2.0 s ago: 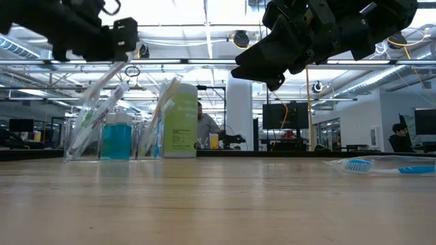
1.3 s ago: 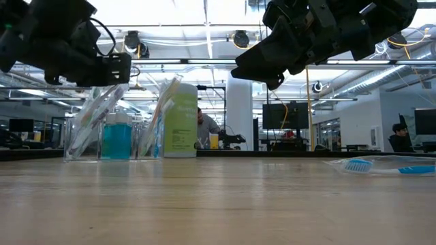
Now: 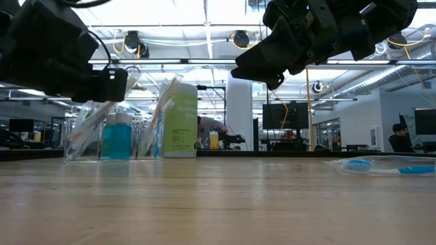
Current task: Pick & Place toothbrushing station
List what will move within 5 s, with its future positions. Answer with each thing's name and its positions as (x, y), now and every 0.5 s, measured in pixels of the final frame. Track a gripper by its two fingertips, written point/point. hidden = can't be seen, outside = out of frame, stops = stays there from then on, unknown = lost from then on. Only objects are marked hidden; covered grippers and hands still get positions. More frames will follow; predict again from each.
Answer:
wrapped orange toothbrush: (102, 110) (102, 109) (103, 109) (103, 109) (104, 110) (107, 112) (108, 113) (106, 113) (105, 95) (104, 89) (100, 96)
robot's left gripper: (119, 92)/(122, 92) (135, 64)/(145, 62) (155, 46)/(162, 44) (148, 72)/(155, 70) (146, 74)/(153, 74) (145, 92)/(155, 91) (149, 96)/(156, 97) (151, 96)/(153, 96) (141, 65)/(143, 64) (131, 41)/(131, 41) (122, 66)/(122, 66)

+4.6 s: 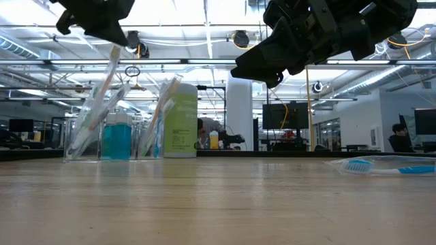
wrapped orange toothbrush: (104, 88) (99, 98) (95, 108) (92, 116) (94, 115) (98, 114) stops
wrapped blue toothbrush: (387, 165) (387, 165) (387, 165) (387, 165) (387, 165) (387, 165) (387, 165) (387, 165) (386, 165) (385, 165) (297, 94)
robot's left gripper: (128, 44)/(129, 44) (121, 71)/(122, 71) (115, 79)/(119, 79) (102, 89)/(113, 92) (95, 70)/(105, 68) (103, 56)/(111, 52) (109, 47)/(114, 41) (112, 44)/(117, 37) (112, 45)/(118, 37) (109, 30)/(114, 20) (108, 26)/(111, 17)
robot's right gripper: (236, 65)/(232, 75) (236, 65)/(232, 75) (236, 65)/(232, 75) (236, 65)/(232, 75) (236, 65)/(232, 75) (241, 59)/(235, 69) (316, 123)/(301, 122) (368, 154)/(349, 148) (383, 182)/(363, 175) (369, 178)/(368, 178) (265, 96)/(265, 96)

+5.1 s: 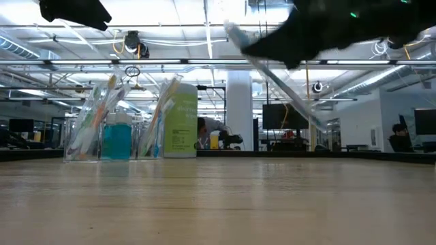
wrapped blue toothbrush: (275, 77) (250, 39) (251, 34) (259, 19) (262, 17) (265, 19) (266, 19) (266, 21) (251, 27) (228, 36) (198, 44)
robot's left gripper: (108, 27)/(112, 19) (121, 20)/(125, 11) outside outside (241, 16)/outside outside (246, 1)/outside (253, 11)/outside (254, 7)/(256, 1) (243, 21)/(244, 17) (200, 41)/(202, 38)
robot's right gripper: (244, 59)/(244, 60) (227, 3)/(227, 4) outside/(227, 1) outside outside outside outside outside outside outside (227, 5)/(226, 16)

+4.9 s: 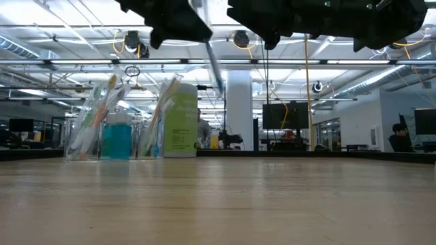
wrapped blue toothbrush: (208, 44) (162, 46) (140, 59) (147, 85) (151, 105) (149, 113) (151, 114) stops
robot's left gripper: (211, 37)/(212, 34) (167, 31)/(169, 28) (143, 52)/(145, 51) (156, 82)/(159, 82) (155, 104)/(158, 105) (149, 113)/(154, 114) (144, 106)/(155, 106) (146, 67)/(152, 64) (139, 48)/(142, 43) (134, 41)/(136, 34) (135, 41)/(137, 34)
robot's right gripper: (227, 4)/(226, 14) (227, 8)/(226, 20) (227, 10)/(226, 20) (227, 11)/(226, 22) (227, 12)/(226, 22) (227, 12)/(226, 22) (227, 12)/(226, 23) (227, 14)/(226, 26) (218, 12)/(219, 26) (338, 67)/(329, 88) outside

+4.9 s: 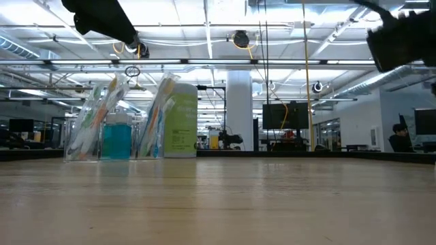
wrapped teal and white toothbrush: hidden (435, 168) (432, 169) (426, 171) (424, 171) (424, 172) (419, 173) (411, 173) (366, 138) (296, 79) (236, 23)
robot's left gripper: (135, 41)/(137, 34) (135, 41)/(137, 34) (135, 41)/(136, 34) (135, 41)/(136, 34) (135, 41)/(136, 34) (135, 41)/(136, 34) (135, 41)/(136, 34) (135, 41)/(136, 34) (143, 36)/(145, 28) (163, 30)/(164, 23) (179, 11)/(181, 0)
robot's right gripper: outside outside outside outside outside outside outside (428, 178)/(416, 182) (365, 162)/(365, 162) (238, 4)/(238, 4) outside

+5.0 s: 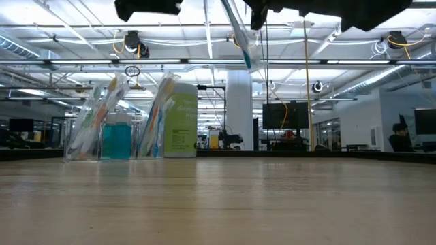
wrapped teal and white toothbrush: (236, 23) (236, 24) (236, 24) (235, 26) (233, 28) (233, 28) (210, 32) (178, 38) (146, 45) (131, 49) (127, 52)
robot's left gripper: (179, 11)/(181, 0) outside outside outside outside outside (212, 1)/(212, 0) (172, 34)/(173, 34) (143, 29)/(144, 29) (135, 30)/(135, 30) (129, 37)/(130, 36)
robot's right gripper: outside outside outside outside outside outside outside/(214, 7) (236, 42)/(238, 49) (258, 67)/(261, 72) stops

